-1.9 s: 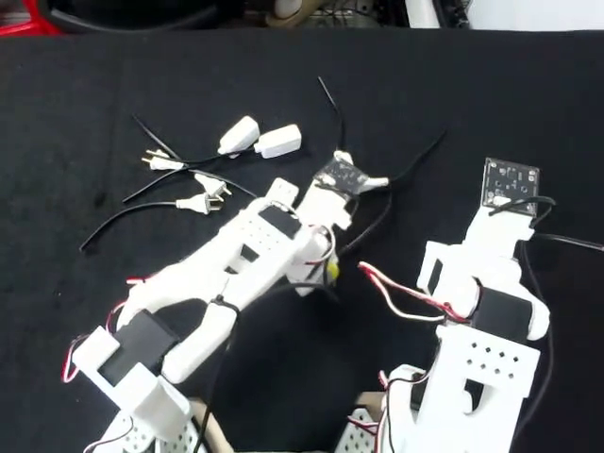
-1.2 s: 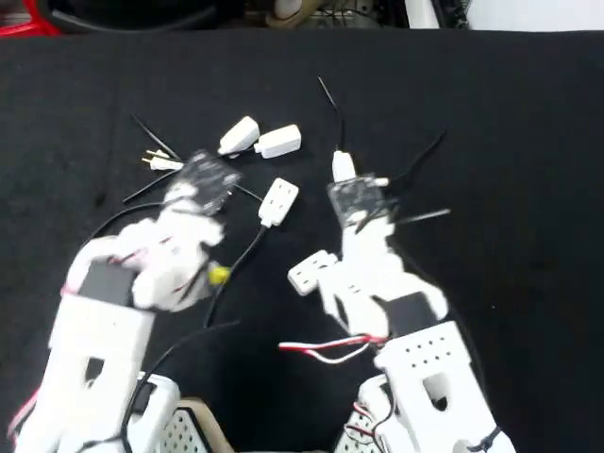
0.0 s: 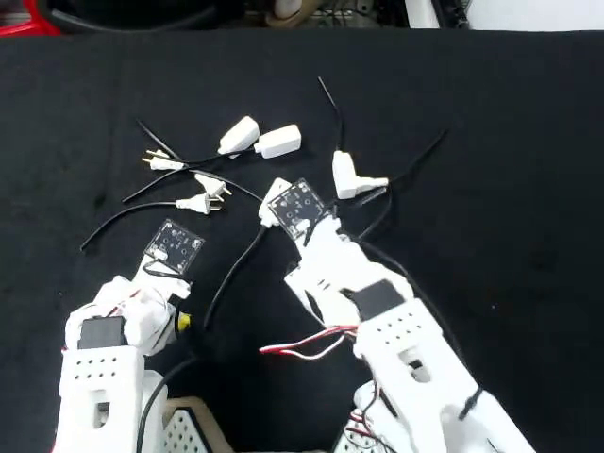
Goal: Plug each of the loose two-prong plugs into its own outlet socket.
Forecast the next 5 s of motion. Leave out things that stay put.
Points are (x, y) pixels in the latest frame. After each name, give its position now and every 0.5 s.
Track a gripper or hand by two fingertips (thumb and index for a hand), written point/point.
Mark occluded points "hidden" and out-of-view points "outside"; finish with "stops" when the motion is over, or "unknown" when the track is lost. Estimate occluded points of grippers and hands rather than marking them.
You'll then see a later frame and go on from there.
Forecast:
white outlet socket: (311, 274) (306, 274) (309, 277) (309, 280) hidden hidden (364, 208) stops
left gripper: (166, 309)/(190, 321) (166, 310)/(191, 323) (166, 310)/(191, 323) (166, 310)/(190, 323) (165, 310)/(190, 323) (178, 283)/(204, 296) (201, 240)/(229, 251) (246, 211)/(274, 225) (267, 200)/(298, 217) (269, 202)/(295, 220) (247, 237)/(267, 256)
right gripper: (302, 269)/(317, 259) (297, 270)/(312, 260) (300, 274)/(315, 263) (300, 277)/(315, 266) (323, 250)/(339, 241) (343, 221)/(362, 215) (351, 207)/(374, 201) (376, 194)/(409, 191) (406, 187)/(439, 189) stops

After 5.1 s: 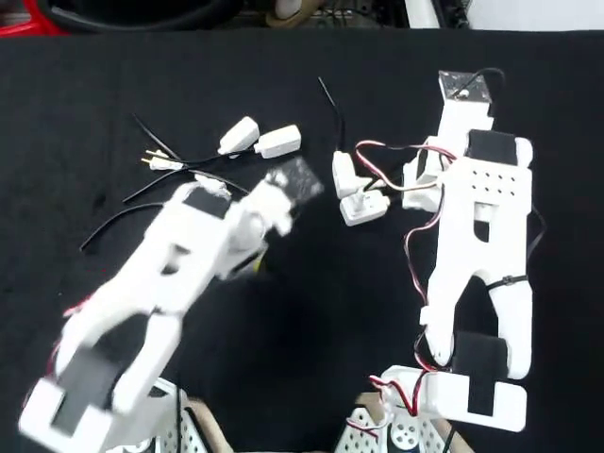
white two-prong plug: hidden (198, 203) (198, 203) (198, 203) hidden hidden hidden (201, 219) (256, 242) (283, 285) (283, 294)
left gripper: (242, 245)/(260, 265) (192, 333)/(210, 356) (176, 280)/(224, 345) (71, 267)/(151, 276) (65, 289)/(140, 291) (62, 297)/(135, 298) (63, 298)/(135, 299) stops
right gripper: (405, 187)/(438, 189) (376, 208)/(412, 199) (276, 249)/(307, 226) (217, 240)/(245, 212) (194, 225)/(218, 199) (188, 218)/(204, 197) (189, 219)/(201, 203) (193, 224)/(205, 208) (250, 250)/(263, 235) (276, 292)/(289, 277) (276, 302)/(289, 287)

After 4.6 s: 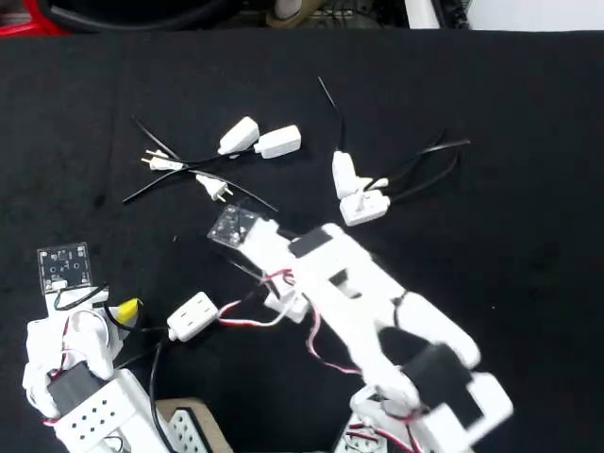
left gripper: (68, 296)/(139, 300) (68, 296)/(139, 300) (68, 296)/(139, 300) (68, 296)/(139, 300) (68, 296)/(139, 300) (64, 279)/(141, 282) (103, 247)/(181, 259) (159, 223)/(235, 249) (122, 245)/(199, 261) (89, 283)/(154, 289) (90, 285)/(154, 294)
right gripper: (278, 301)/(291, 286) (276, 302)/(288, 287) (273, 303)/(286, 288) (271, 304)/(283, 289) (268, 298)/(280, 283) (252, 287)/(266, 273) (242, 283)/(256, 270) (246, 288)/(260, 275) (230, 291)/(243, 277) (207, 299)/(219, 284) (195, 309)/(206, 293)

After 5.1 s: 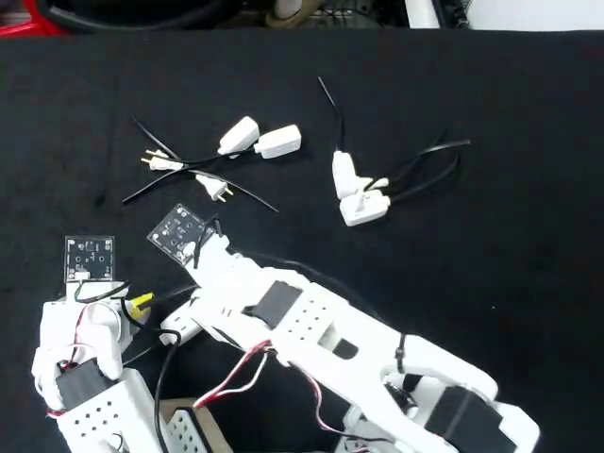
white outlet socket: (185, 321) (188, 322) (190, 322) (218, 309) (283, 274) (348, 240) (361, 233) stops
white outlet socket: (278, 142) (278, 142) (278, 142) (278, 142) (278, 142) (278, 142) (278, 142) (278, 142) (278, 142) (281, 152) (284, 163)
left gripper: (91, 286)/(154, 294) (90, 286)/(153, 294) (90, 286)/(153, 294) (91, 279)/(155, 285) (93, 260)/(161, 264) (96, 242)/(166, 243) (189, 180)/(237, 193) (236, 146)/(258, 168) (196, 120)/(235, 128) (201, 118)/(236, 125) (206, 115)/(238, 121)
right gripper: (192, 310)/(204, 294) (193, 314)/(204, 298) (193, 318)/(205, 302) (220, 305)/(232, 291) (285, 268)/(301, 257) (351, 230)/(369, 224) (370, 215)/(401, 207) (396, 206)/(427, 201) (395, 206)/(426, 201) (392, 207)/(423, 201) (389, 209)/(420, 202)
human hand: outside outside outside outside outside outside outside outside (130, 443)/(178, 433) (136, 447)/(174, 439) (142, 451)/(170, 444)

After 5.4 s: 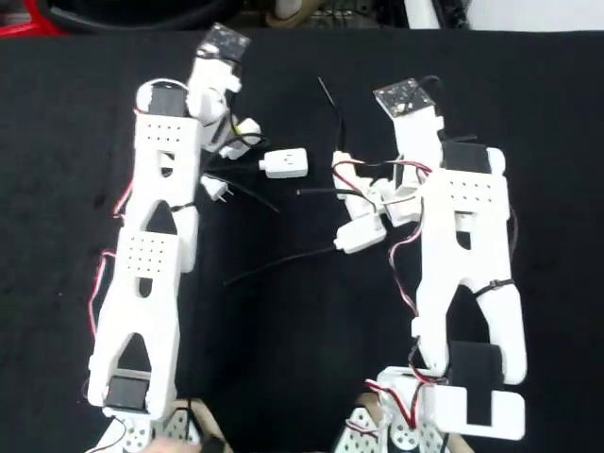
white outlet socket: (241, 138) (241, 138) hidden hidden hidden (204, 309) (186, 288) (182, 283) (186, 287) stops
left gripper: (211, 116)/(242, 129) (228, 129)/(251, 148) (226, 134)/(242, 152) (214, 202)/(231, 220) (202, 271)/(220, 288) (196, 304)/(221, 334) (177, 280)/(207, 304) (150, 273)/(183, 288) (98, 277)/(149, 280) (79, 283)/(141, 285) (85, 284)/(145, 287)
right gripper: (389, 209)/(420, 202) (389, 209)/(420, 202) (388, 211)/(419, 205) (386, 212)/(417, 205) (383, 212)/(414, 205) (379, 214)/(410, 206) (378, 214)/(410, 207) (320, 240)/(347, 223) (236, 244)/(259, 219) (192, 211)/(217, 187) (202, 196)/(223, 176)
human hand: (170, 451)/(199, 448) (184, 451)/(222, 441) outside outside outside outside outside outside outside outside outside

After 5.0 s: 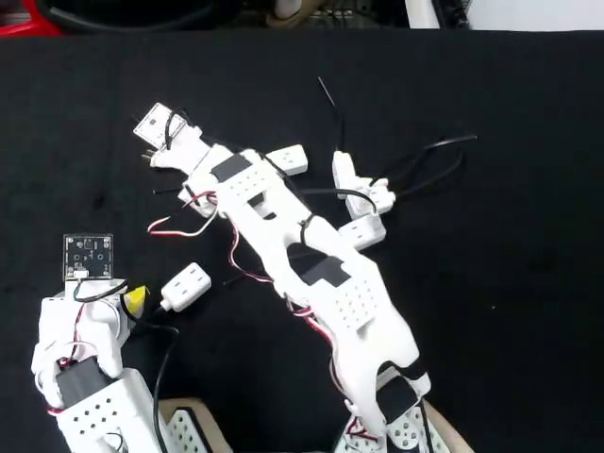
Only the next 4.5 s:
white outlet socket: (283, 162) (288, 169) (293, 176) hidden hidden hidden (323, 225) (323, 225) (323, 225) hidden
white two-prong plug: hidden hidden (213, 202) hidden (319, 286) (320, 287) (321, 287) hidden hidden (321, 287)
white two-prong plug: (162, 160) (158, 175) (154, 189) (182, 210) (226, 246) (253, 270) (257, 274) stops
right gripper: (202, 196)/(223, 176) (205, 202)/(221, 185) (209, 209)/(220, 193) (237, 228)/(248, 213) (283, 267)/(296, 252) (300, 265)/(320, 247) (321, 259)/(347, 241) (324, 315)/(348, 294) (306, 308)/(329, 283) (310, 299)/(330, 277)

